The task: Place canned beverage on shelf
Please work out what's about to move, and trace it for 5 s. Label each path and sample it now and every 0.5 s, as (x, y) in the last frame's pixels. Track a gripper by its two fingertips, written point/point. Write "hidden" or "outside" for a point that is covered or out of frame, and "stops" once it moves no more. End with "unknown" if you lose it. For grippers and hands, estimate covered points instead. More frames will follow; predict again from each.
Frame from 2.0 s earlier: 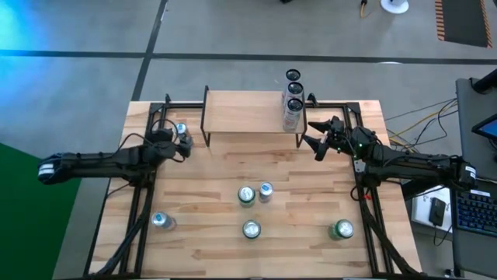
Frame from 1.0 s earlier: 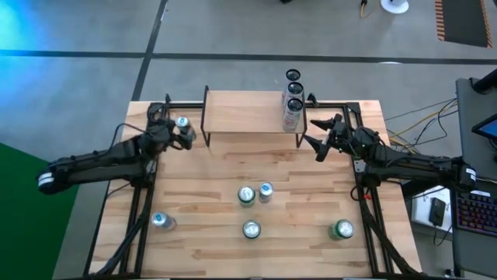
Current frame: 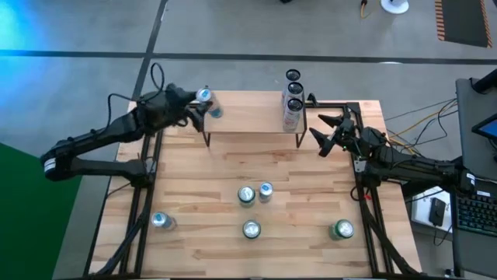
slim blue and silver can: (210, 103) (240, 93) (259, 91) (265, 88) stops
robot's left gripper: (204, 92)/(212, 101) (236, 82)/(243, 92) (260, 83)/(264, 94) (266, 78)/(271, 88) (263, 75)/(269, 86) (264, 73)/(271, 87) (249, 84)/(255, 99) (245, 139)/(248, 155) (259, 167)/(261, 184) (264, 176)/(267, 193) (264, 182)/(266, 199)
robot's right gripper: (310, 127)/(318, 115) (310, 124)/(320, 115) (310, 124)/(320, 115) (310, 125)/(319, 117) (310, 126)/(319, 117) (310, 125)/(320, 116) (307, 128)/(315, 118) (306, 130)/(313, 120) (305, 134)/(309, 123) stops

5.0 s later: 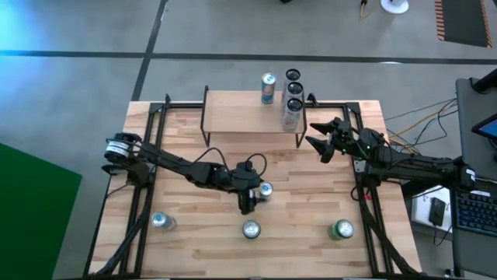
slim blue and silver can: (266, 192) (267, 194) (265, 166) (264, 138) (262, 115) (262, 106) (264, 104) stops
robot's left gripper: (264, 182)/(266, 199) (271, 184)/(273, 200) (268, 181)/(269, 192) (261, 136)/(265, 149) (261, 100)/(266, 112) (263, 94)/(268, 105) (261, 90)/(267, 99) (264, 92)/(270, 101) (263, 88)/(272, 100) (250, 94)/(259, 109) (225, 142)/(232, 158)

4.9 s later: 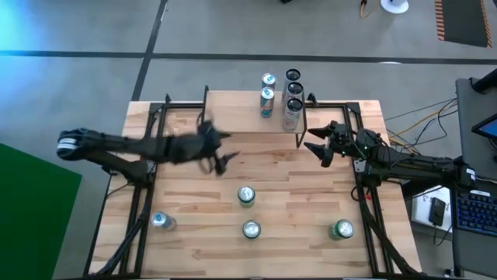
slim blue and silver can: (164, 221) (164, 221) (164, 221) (164, 221) (164, 221) (164, 221) (164, 221) (164, 221) (167, 220) (197, 203) (227, 187)
robot's left gripper: (232, 134)/(238, 150) (213, 155)/(219, 171) (211, 160)/(214, 176) (214, 166)/(217, 183) (182, 207)/(176, 226) (162, 212)/(161, 232) (160, 206)/(162, 228) (160, 207)/(164, 226) (169, 211)/(173, 222) (188, 196)/(192, 208) (229, 177)/(230, 192)
robot's right gripper: (305, 142)/(308, 130) (296, 151)/(298, 139) (292, 156)/(296, 143) (290, 166)/(297, 153) (280, 186)/(289, 174) (262, 195)/(272, 183) (253, 202)/(263, 188) (259, 195)/(270, 181) (274, 180)/(285, 167) (284, 182)/(292, 168) (277, 194)/(281, 177)

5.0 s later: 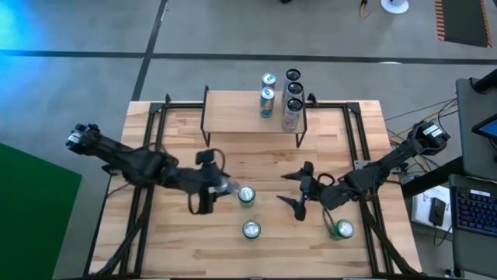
slim blue and silver can: (227, 187) (252, 185) (266, 184) (271, 178) (274, 171) (277, 165) (279, 163) (280, 162) (280, 161) (279, 160) (274, 157)
robot's left gripper: (229, 177)/(230, 192) (256, 176)/(254, 190) (276, 175)/(272, 189) (281, 170)/(277, 186) (275, 160)/(273, 178) (279, 155)/(279, 173) (277, 151)/(278, 167) stops
robot's right gripper: (277, 194)/(281, 177) (270, 189)/(272, 171) (271, 193)/(269, 175) (271, 187)/(271, 175) (274, 180)/(274, 169) (275, 175)/(276, 164) (275, 172)/(277, 160) stops

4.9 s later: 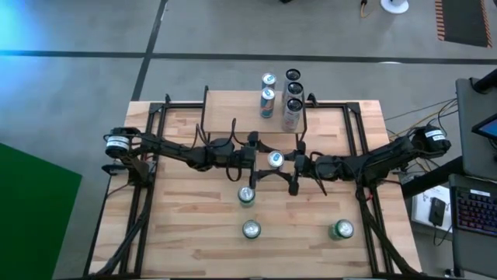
slim blue and silver can: (276, 161) (268, 142) (264, 126) (269, 119) (268, 118) (266, 116) stops
robot's left gripper: (280, 153)/(280, 170) (275, 141)/(276, 154) (263, 115)/(266, 126) (271, 109)/(274, 120) (269, 108)/(272, 118) (266, 105)/(271, 116) (261, 103)/(268, 117) (249, 103)/(256, 118) (244, 102)/(253, 114) (250, 104)/(258, 114) (244, 106)/(251, 117)
robot's right gripper: (272, 169)/(274, 158) (273, 166)/(277, 153) (284, 159)/(289, 144) (285, 160)/(290, 145) (289, 160)/(294, 146) stops

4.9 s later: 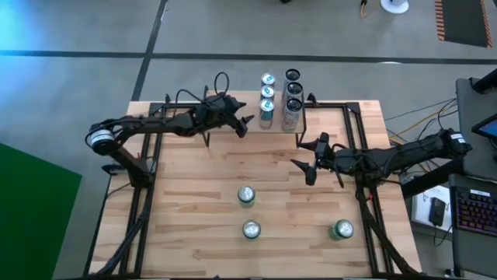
green soda can: (341, 230) (341, 230) (341, 230) (341, 230) (341, 230) (341, 230) (341, 230) (326, 220) (308, 207) (292, 204) (276, 203)
robot's left gripper: (246, 104)/(254, 115) (239, 123)/(245, 135) (243, 145)/(245, 161) (249, 168)/(249, 185) (262, 195)/(262, 213) (254, 202)/(256, 220) (255, 205)/(257, 222) (262, 196)/(264, 213) (268, 188)/(269, 204) (271, 183)/(270, 202) (271, 183)/(267, 204)
robot's right gripper: (291, 159)/(296, 145) (294, 165)/(299, 152) (291, 186)/(295, 172) (319, 206)/(326, 194) (342, 233)/(351, 216) (343, 238)/(352, 220) (341, 238)/(348, 223) (332, 234)/(337, 218) (312, 217)/(315, 201) (296, 206)/(296, 189) (283, 206)/(278, 188)

